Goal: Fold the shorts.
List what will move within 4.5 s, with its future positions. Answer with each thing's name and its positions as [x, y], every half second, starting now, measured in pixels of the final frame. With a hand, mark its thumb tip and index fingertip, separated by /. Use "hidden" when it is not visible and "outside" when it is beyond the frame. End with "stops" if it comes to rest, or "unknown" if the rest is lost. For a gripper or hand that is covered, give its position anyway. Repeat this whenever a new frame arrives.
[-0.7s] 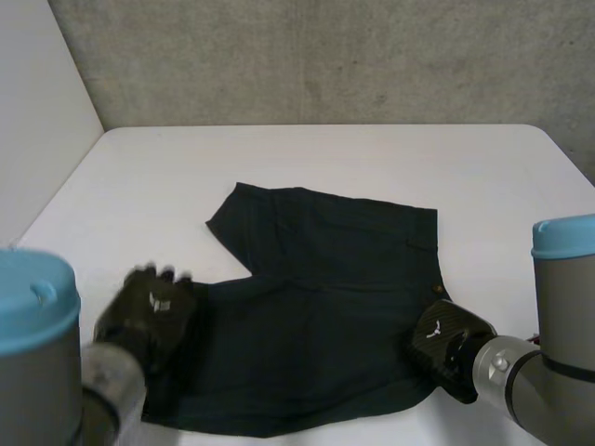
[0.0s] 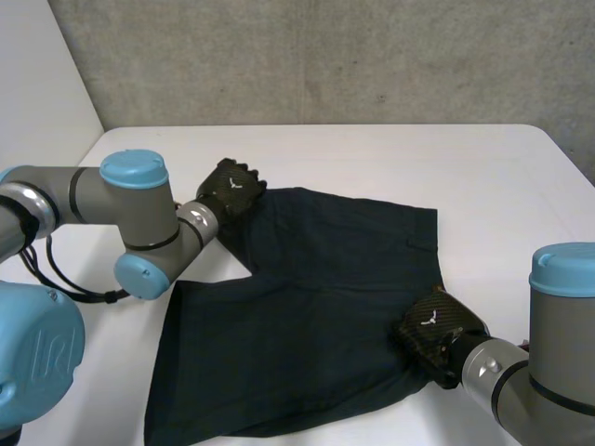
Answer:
dark green shorts: [296, 313] [296, 313] [296, 313] [296, 313] [291, 309] [289, 305] [288, 302] [290, 302] [299, 309] [308, 316]
left robot hand: [245, 218]/[264, 190] [251, 214]/[271, 182] [255, 212]/[277, 180] [258, 225]/[279, 204] [206, 254]/[221, 235] [168, 246]/[193, 185] [169, 322]/[192, 265] [175, 392]/[195, 348] [168, 338]/[191, 295] [161, 285]/[186, 242]
right robot hand: [414, 353]/[395, 334] [417, 352]/[398, 332] [419, 352]/[400, 331] [419, 354]/[400, 334] [421, 352]/[402, 331] [431, 341]/[409, 312] [432, 328]/[410, 295] [436, 317]/[415, 281] [463, 314]/[442, 275] [491, 310]/[470, 270]

